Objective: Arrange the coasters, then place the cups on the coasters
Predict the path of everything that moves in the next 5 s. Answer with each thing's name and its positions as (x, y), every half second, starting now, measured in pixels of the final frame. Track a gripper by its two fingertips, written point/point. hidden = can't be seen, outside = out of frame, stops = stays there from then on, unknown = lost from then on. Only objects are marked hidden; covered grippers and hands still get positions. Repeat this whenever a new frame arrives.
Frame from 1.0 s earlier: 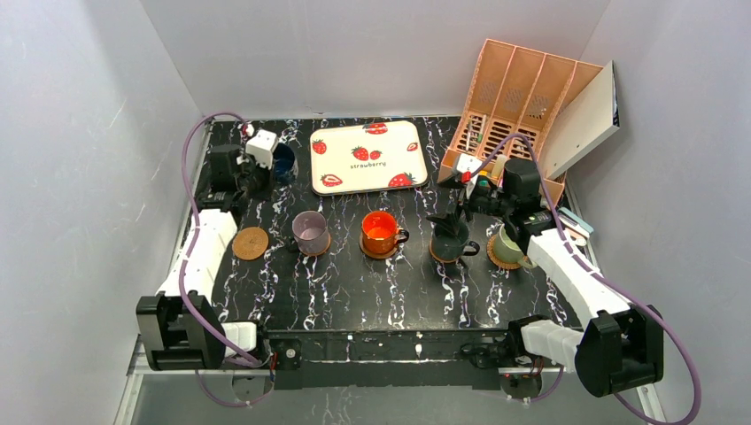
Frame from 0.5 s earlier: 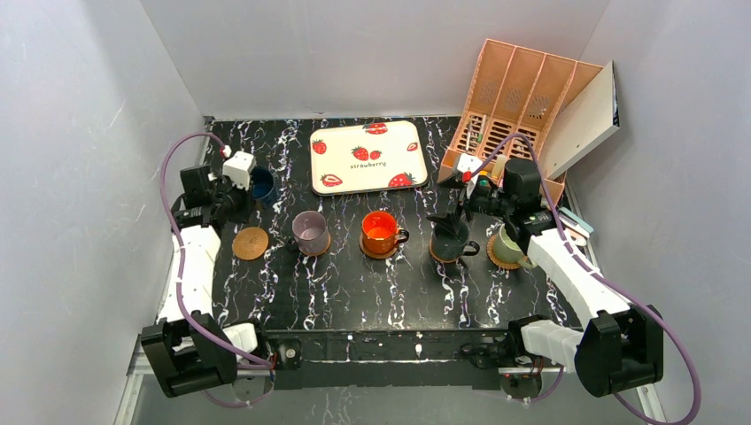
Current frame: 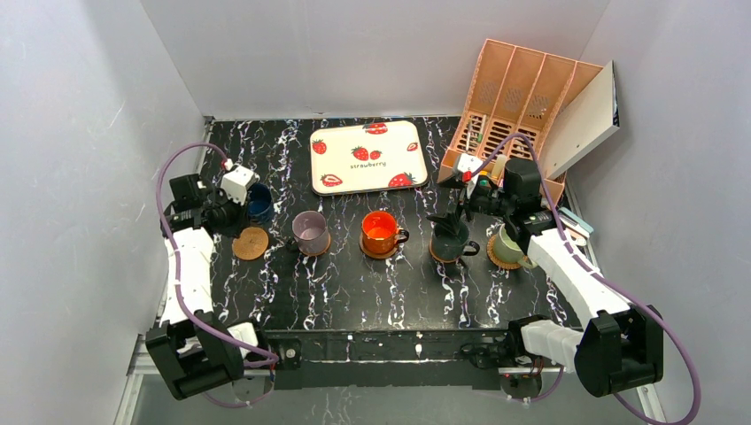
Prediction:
dark blue cup: (256, 202) (244, 212) (245, 222) (245, 227) (244, 231) stops
robot's left gripper: (245, 220)/(248, 222) (234, 229)/(238, 230) (237, 240)/(240, 241) (235, 243)/(238, 243) (236, 247)/(239, 248) stops

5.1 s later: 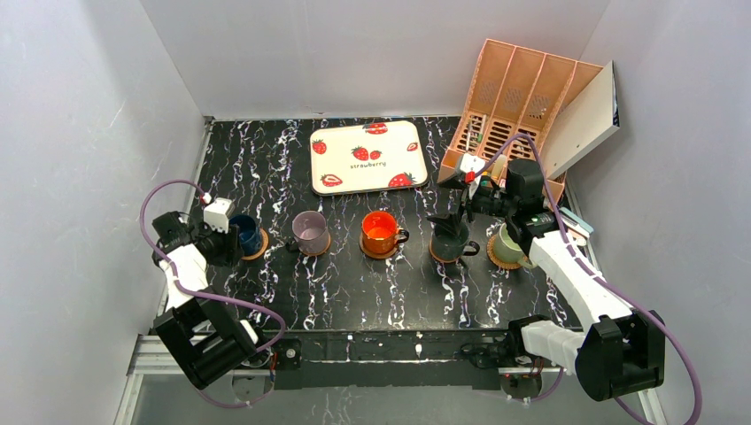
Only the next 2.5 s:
robot's left gripper: (230, 249)/(243, 252) (221, 248)/(250, 256) (209, 231)/(240, 241) (272, 184)/(298, 202) (277, 200)/(306, 225) unknown
robot's right gripper: (426, 215)/(438, 184) (426, 215)/(438, 184) (428, 212)/(441, 182) (434, 200)/(453, 173) (474, 207)/(510, 183) unknown

